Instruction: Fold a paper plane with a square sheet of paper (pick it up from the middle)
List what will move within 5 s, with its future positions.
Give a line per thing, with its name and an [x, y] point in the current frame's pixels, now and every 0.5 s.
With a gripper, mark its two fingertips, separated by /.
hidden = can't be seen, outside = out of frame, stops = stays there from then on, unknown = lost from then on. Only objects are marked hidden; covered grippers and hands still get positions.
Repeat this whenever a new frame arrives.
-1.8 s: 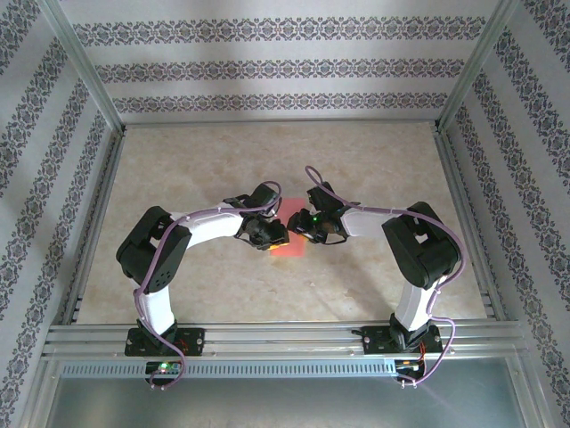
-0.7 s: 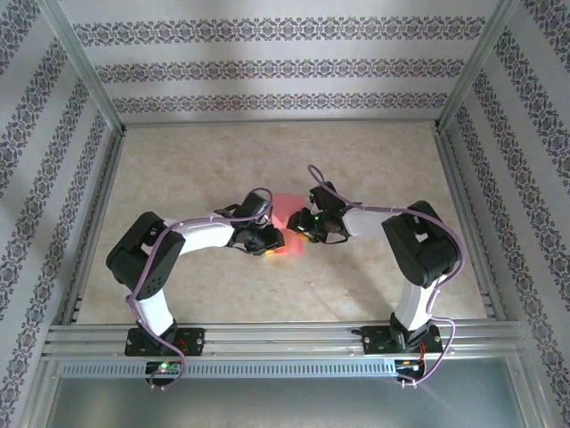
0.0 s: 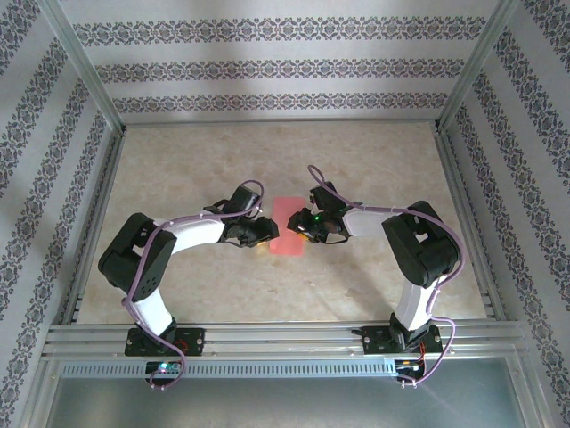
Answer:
red paper sheet: [288, 226] [288, 226] [288, 226] [287, 223] [286, 220] [286, 217] [286, 217] [287, 217] [274, 226] [272, 235] [273, 236]
robot's left gripper: [267, 239]/[276, 236] [271, 243]/[277, 241] [271, 238]/[277, 236] [273, 241]/[276, 239] [275, 237]/[275, 237] [277, 229]/[278, 229] [279, 228]/[279, 228] [278, 229]/[279, 227] [253, 218]/[261, 209] [270, 223]/[274, 220] [269, 229]/[271, 229]
robot's right gripper: [290, 229]/[299, 235] [290, 229]/[299, 235] [290, 229]/[299, 235] [290, 229]/[299, 235] [297, 219]/[315, 224] [291, 239]/[305, 226] [283, 245]/[291, 232] [284, 236]/[287, 231] [280, 245]/[280, 245] [278, 256]/[278, 255] [279, 260]/[280, 258]

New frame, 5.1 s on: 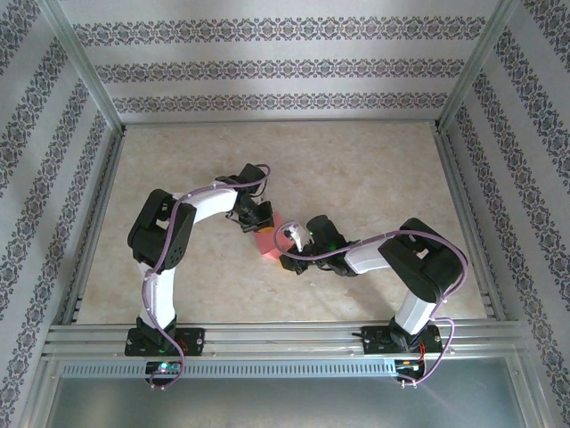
robot's right gripper: [279, 259]/[281, 257] [277, 256]/[281, 253] [280, 251]/[282, 249] [279, 247]/[281, 245] stops

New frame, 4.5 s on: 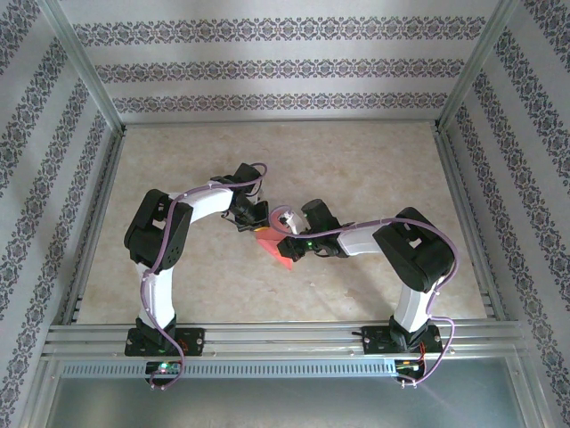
robot's left gripper: [266, 228]/[266, 228] [266, 228]/[266, 228] [266, 227]/[267, 227] [261, 224]/[263, 223] [268, 237]/[269, 237] [267, 244]/[267, 244] stops
robot's right gripper: [277, 249]/[277, 248] [277, 247]/[278, 246] [277, 248]/[278, 247] [277, 247]/[277, 247] [277, 247]/[277, 246] [276, 247]/[277, 246] [276, 246]/[277, 246] [279, 232]/[286, 230] [279, 235]/[281, 235] [275, 257]/[276, 257] [277, 259]/[278, 259]

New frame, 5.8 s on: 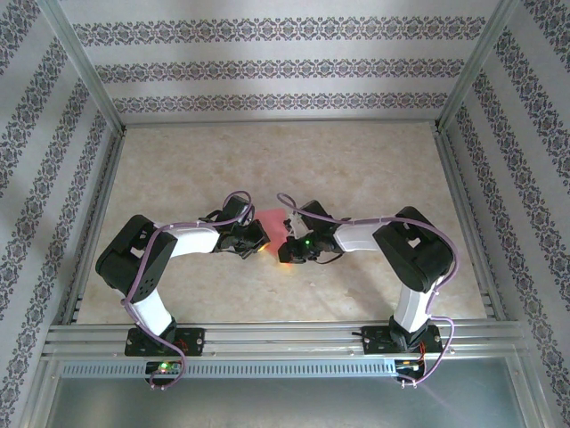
robot's left gripper: [267, 245]/[267, 245] [268, 244]/[268, 244] [268, 243]/[268, 243] [269, 243]/[271, 242] [274, 250]/[275, 249] [258, 241]/[258, 241] [242, 224]/[243, 224] [268, 243]/[268, 243] [267, 242]/[267, 242] [265, 232]/[271, 229] [234, 236]/[249, 223]
robot's right gripper: [279, 261]/[279, 261] [293, 268]/[294, 268] [282, 254]/[282, 254] [282, 257]/[282, 257] [282, 257]/[282, 257] [282, 256]/[282, 256] [283, 255]/[283, 255] [284, 255]/[284, 255] [289, 259]/[289, 259] [301, 252]/[310, 251] [276, 229]/[286, 228]

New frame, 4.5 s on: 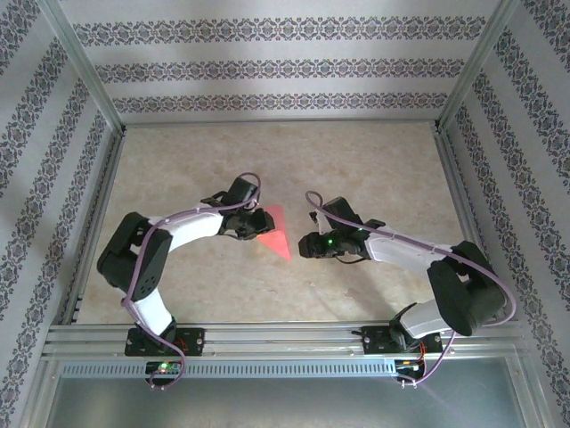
red paper sheet: [272, 228] [272, 228] [272, 228] [272, 228] [272, 228] [272, 228] [272, 228] [278, 221] stops
robot's left gripper: [265, 231]/[271, 228] [234, 237]/[249, 224] [236, 240]/[254, 222] [249, 239]/[259, 228] [257, 238]/[262, 232] [261, 233]/[264, 229] [263, 234]/[264, 233] [276, 219]/[276, 219] stops
robot's right gripper: [301, 251]/[311, 251] [276, 229]/[285, 228] [274, 234]/[282, 233] [276, 236]/[284, 236] [277, 235]/[285, 236] [277, 235]/[284, 236] [277, 232]/[287, 233] [301, 218]/[317, 213] [285, 241]/[296, 232] [283, 238]/[292, 231] [284, 236]/[290, 232]

